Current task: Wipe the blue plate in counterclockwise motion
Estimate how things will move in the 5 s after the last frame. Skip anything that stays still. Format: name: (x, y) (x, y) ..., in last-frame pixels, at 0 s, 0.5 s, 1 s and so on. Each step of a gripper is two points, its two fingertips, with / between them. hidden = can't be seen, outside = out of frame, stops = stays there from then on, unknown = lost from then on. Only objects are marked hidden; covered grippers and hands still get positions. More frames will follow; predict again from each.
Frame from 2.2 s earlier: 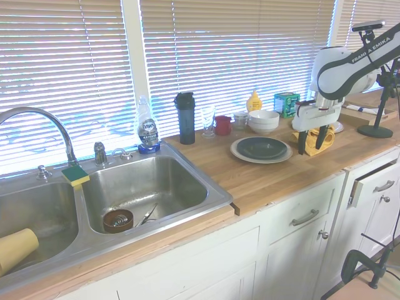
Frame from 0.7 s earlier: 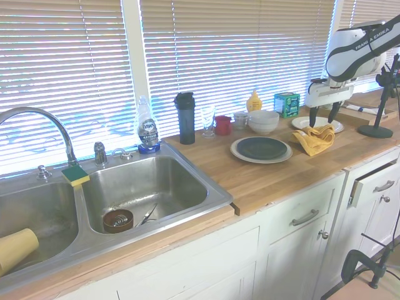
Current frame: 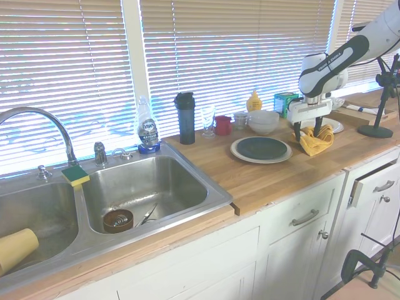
yellow cloth: (314, 139) (314, 140) (313, 140) (313, 139) (311, 138) (312, 134) (310, 125) (299, 98) (285, 89) (274, 100) (266, 120)
gripper: (315, 137)/(299, 141) (313, 139)/(297, 144) (312, 140)/(297, 145) (310, 142)/(299, 145) (308, 143)/(303, 144) (307, 141)/(307, 141) (314, 115)/(314, 115) (307, 86)/(307, 86) (293, 75)/(293, 75) (278, 88)/(278, 88) (269, 109)/(269, 109)

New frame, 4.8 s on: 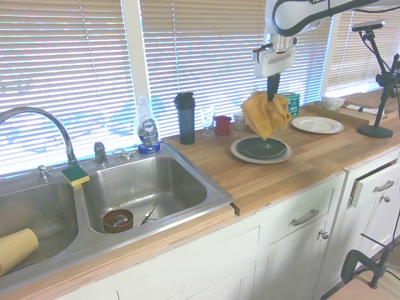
yellow cloth: (266, 113) (265, 130) (264, 139) (262, 142) (256, 140) (257, 143) (265, 145) (261, 143) (255, 141) (255, 143) (263, 148)
gripper: (271, 102)/(271, 102) (270, 118)/(270, 118) (267, 133)/(267, 133) (267, 136)/(267, 136) (256, 133)/(256, 133) (262, 142)/(262, 142) (276, 149)/(276, 149) (275, 147)/(275, 147) (262, 137)/(262, 137) (259, 139)/(259, 139) (274, 148)/(274, 148)

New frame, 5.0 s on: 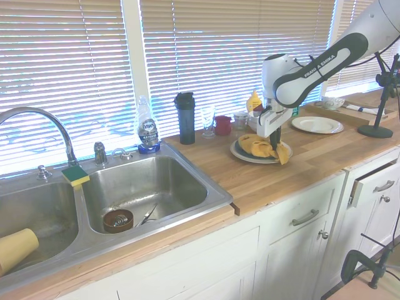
yellow cloth: (263, 148) (267, 145) (257, 141) (254, 142) (265, 147) (266, 146) (258, 142) (259, 131) (248, 124) (234, 118) (221, 115)
gripper: (274, 148)/(274, 148) (278, 146)/(278, 146) (263, 136)/(263, 136) (260, 137)/(260, 137) (277, 146)/(277, 146) (280, 148)/(280, 148) (264, 136)/(264, 136) (265, 118)/(265, 118) (260, 97)/(260, 97) (245, 80)/(245, 80) (224, 83)/(224, 83)

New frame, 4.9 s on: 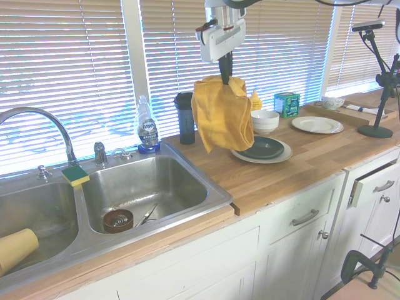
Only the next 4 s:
yellow cloth: (223, 114) (215, 122) (207, 131) (204, 144) (208, 154) (212, 156) stops
gripper: (228, 81)/(228, 81) (220, 88)/(220, 88) (205, 106)/(205, 106) (201, 132)/(201, 132) (216, 141)/(216, 141) (223, 150)/(223, 150) (224, 152)/(224, 152) (221, 151)/(221, 151) (220, 149)/(217, 150)

